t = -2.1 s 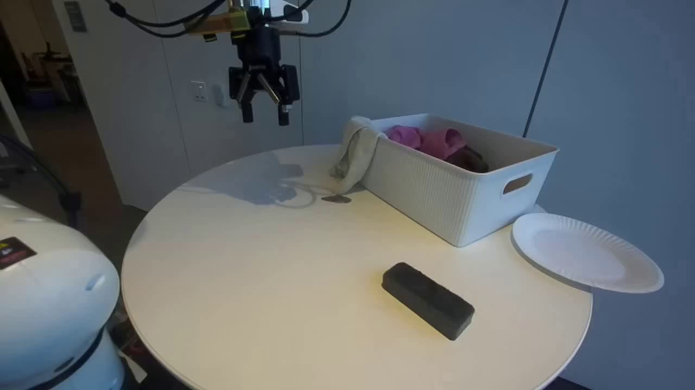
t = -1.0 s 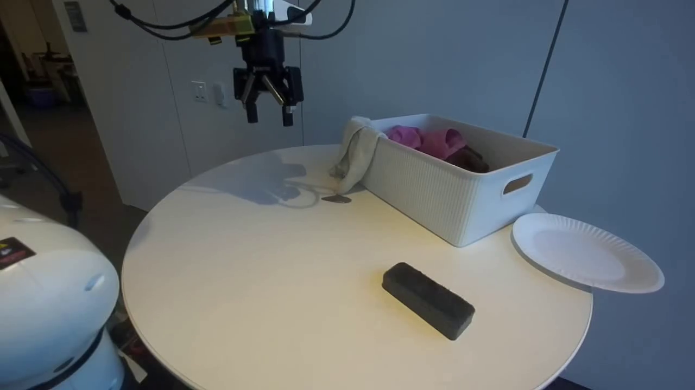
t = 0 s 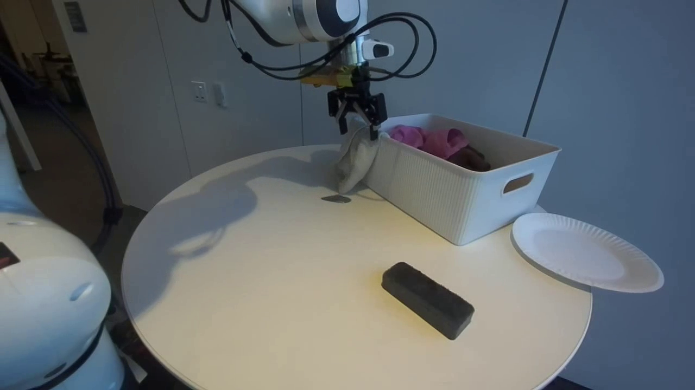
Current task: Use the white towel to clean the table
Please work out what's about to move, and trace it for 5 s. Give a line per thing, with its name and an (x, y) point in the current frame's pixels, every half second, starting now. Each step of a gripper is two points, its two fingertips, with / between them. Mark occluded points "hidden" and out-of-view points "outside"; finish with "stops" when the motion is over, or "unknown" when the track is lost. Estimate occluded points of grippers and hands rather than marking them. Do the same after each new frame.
white towel: (359, 153) (361, 153) (364, 153) (365, 148) (355, 96) (345, 117) (335, 149) (327, 179) (341, 189) (344, 192) (344, 197)
gripper: (374, 139)/(345, 135) (376, 151)/(356, 146) (373, 150)/(370, 149) (371, 132)/(369, 132) (356, 49)/(354, 49) outside (314, 50)/(311, 50) (333, 130)/(330, 129) (345, 116)/(329, 113) (347, 118)/(326, 114) (355, 180)/(323, 172)

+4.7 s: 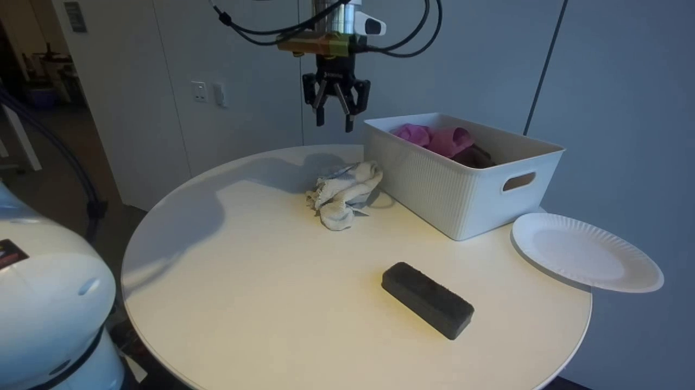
white plastic basket: (460, 172) (460, 172) (461, 171) (467, 171) (475, 171) (483, 171) stops
white paper plate: (586, 253) (586, 253) (586, 252) (587, 275) (589, 307) (592, 339) hidden hidden hidden hidden hidden
gripper: (349, 132)/(323, 127) (357, 207)/(326, 198) (352, 214)/(336, 210) (341, 212)/(336, 211) (363, 218)/(358, 217) (354, 216)/(349, 214) (342, 212)/(337, 211) (346, 213)/(341, 212) (359, 217)/(355, 216) (343, 214)/(338, 212) (328, 213)/(323, 212)

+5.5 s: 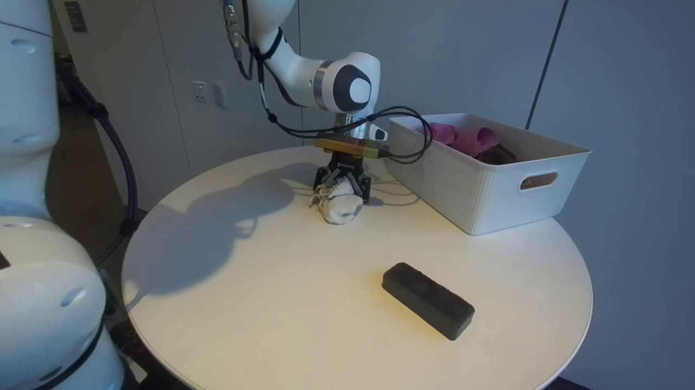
white towel: (340, 199) (364, 202) (320, 194) (311, 192) (309, 192) (310, 191) (327, 161) (361, 118) (416, 74) (450, 94) (472, 139)
gripper: (342, 211)/(337, 210) (368, 214)/(364, 212) (321, 204)/(317, 203) (313, 203)/(297, 203) (318, 199)/(296, 198) (314, 198)/(303, 198) (327, 169)/(321, 169) (359, 116)/(352, 117) (419, 70)/(411, 72) (465, 103)/(458, 103) (474, 106)/(454, 109)

